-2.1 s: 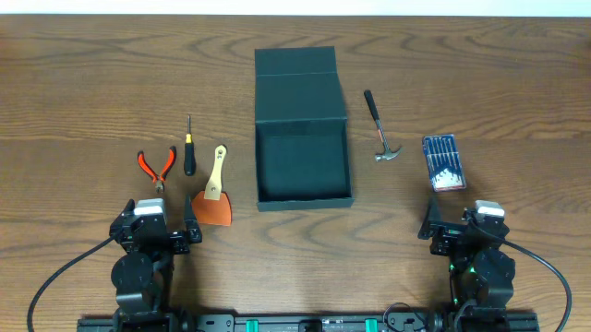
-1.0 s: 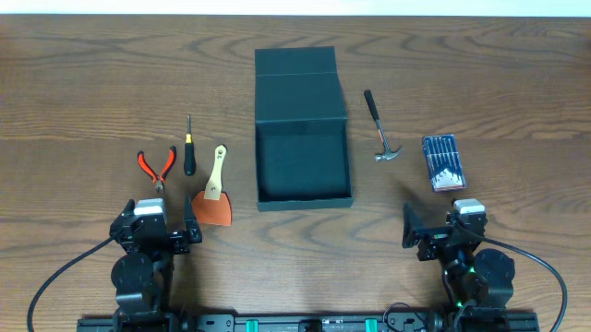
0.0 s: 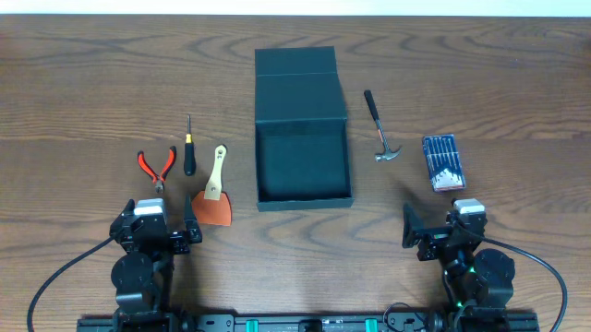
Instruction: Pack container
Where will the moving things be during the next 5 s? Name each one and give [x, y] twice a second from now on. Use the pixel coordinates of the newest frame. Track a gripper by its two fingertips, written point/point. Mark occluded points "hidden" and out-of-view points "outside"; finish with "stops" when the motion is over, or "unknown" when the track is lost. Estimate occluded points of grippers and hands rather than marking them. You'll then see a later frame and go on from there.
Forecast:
blue precision screwdriver set: [444, 162] [444, 162] [444, 162] [444, 162] [444, 162] [444, 162] [444, 162] [442, 163] [441, 160] [449, 122] [392, 91]
robot's right gripper: [406, 205]/[452, 200] [407, 199]/[453, 193] [416, 170]/[465, 165] [414, 140]/[460, 132] [440, 156]/[486, 150] [435, 165]/[476, 157] [425, 168]/[464, 162] [427, 166]/[452, 162] [427, 165]/[453, 160] [437, 122]/[464, 117] [376, 88]/[404, 76]

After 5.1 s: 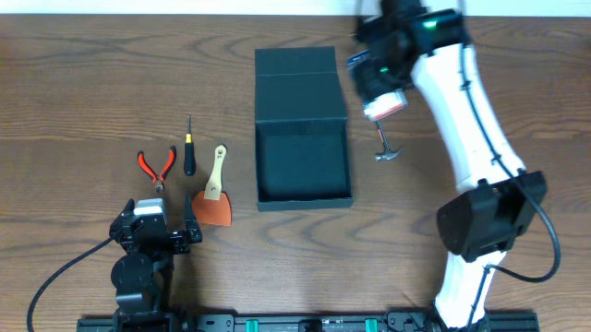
blue precision screwdriver set: [377, 86] [322, 121] [307, 150] [311, 173] stops
robot's right gripper: [355, 93]/[382, 79] [294, 128]/[320, 113] [292, 154]/[320, 143] [297, 177]/[323, 169] [296, 179]/[321, 170] [290, 178]/[324, 167] [316, 108]/[358, 98] [407, 118]/[454, 115] [389, 173]/[429, 165] [371, 163]/[408, 152] [371, 155]/[407, 142]

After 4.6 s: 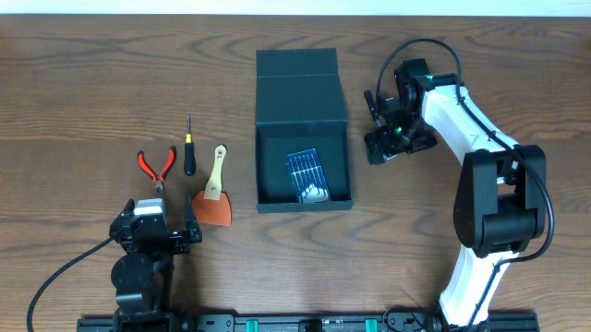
small black-handled hammer: [381, 126] [381, 126] [381, 126] [381, 126] [381, 126] [381, 126] [381, 126] [381, 127] [381, 126] [382, 122] [384, 107]
robot's right gripper: [371, 161]/[407, 150] [371, 155]/[407, 143] [372, 164]/[408, 151] [372, 158]/[407, 145] [372, 161]/[407, 147] [373, 163]/[407, 149] [371, 164]/[405, 150] [375, 164]/[399, 153] [375, 163]/[398, 154] [375, 162]/[398, 153] [377, 148]/[400, 139]

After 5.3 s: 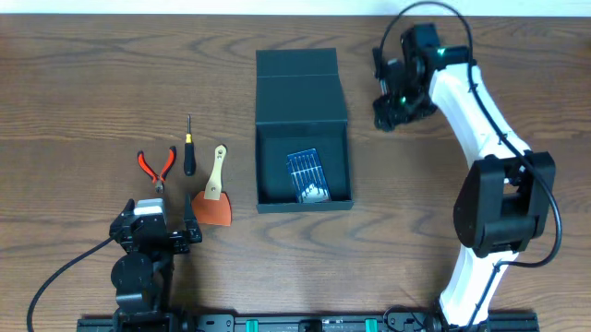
small black-handled hammer: [386, 88] [367, 63] [307, 103] [305, 121] [292, 156] [288, 166] stops
robot's left gripper: [135, 197]/[186, 195] [135, 197]/[186, 195] [135, 197]/[186, 195] [135, 197]/[186, 195] [135, 197]/[186, 195] [135, 197]/[186, 195] [135, 197]/[186, 195] [135, 197]/[186, 195] [135, 197]/[186, 195] [144, 194]/[193, 192] [148, 157]/[195, 153]
robot's right gripper: [379, 121]/[403, 111] [357, 106]/[383, 92] [316, 149]/[337, 129] [316, 164]/[337, 144] [307, 197]/[325, 176] [303, 204]/[322, 184] [302, 201]/[326, 177] [379, 66]/[431, 58] [437, 57]/[490, 65] stops

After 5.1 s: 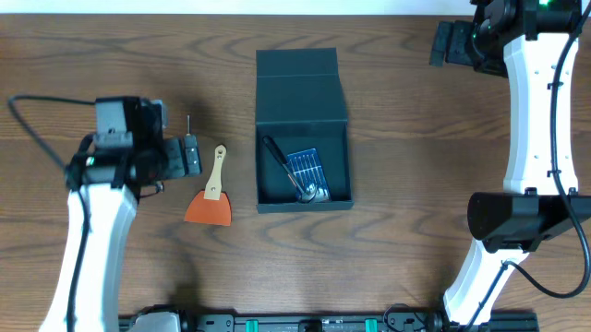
orange scraper with wooden handle: [211, 188] [211, 188] [211, 188] [211, 188] [211, 188] [211, 188] [211, 190] [205, 146] [216, 122] [243, 134] [270, 146]
robot's left gripper: [151, 154]/[198, 150] [182, 155]/[224, 159] [198, 171]/[237, 181] [201, 170]/[240, 179] [202, 167]/[240, 177] [202, 172]/[240, 181] [217, 175]/[223, 177] [204, 120]/[210, 121] [235, 104]/[240, 105] [279, 117]/[284, 119] [288, 133]/[292, 135]

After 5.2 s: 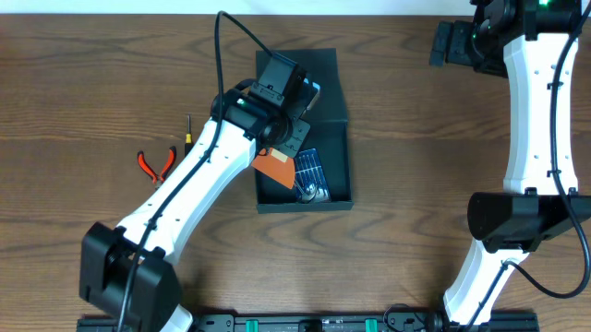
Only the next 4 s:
orange scraper with wooden handle: [281, 150] [287, 159] [292, 167] [287, 171] stops
dark box with open lid: [303, 131] [296, 135] [290, 138] stops
robot's left gripper: [291, 132]/[295, 134] [298, 144]/[301, 146] [303, 147]/[307, 149] [288, 148]/[316, 167] [285, 144]/[315, 165] [283, 153]/[311, 173] [287, 152]/[312, 176] [291, 135]/[317, 162] [233, 124]/[273, 133]

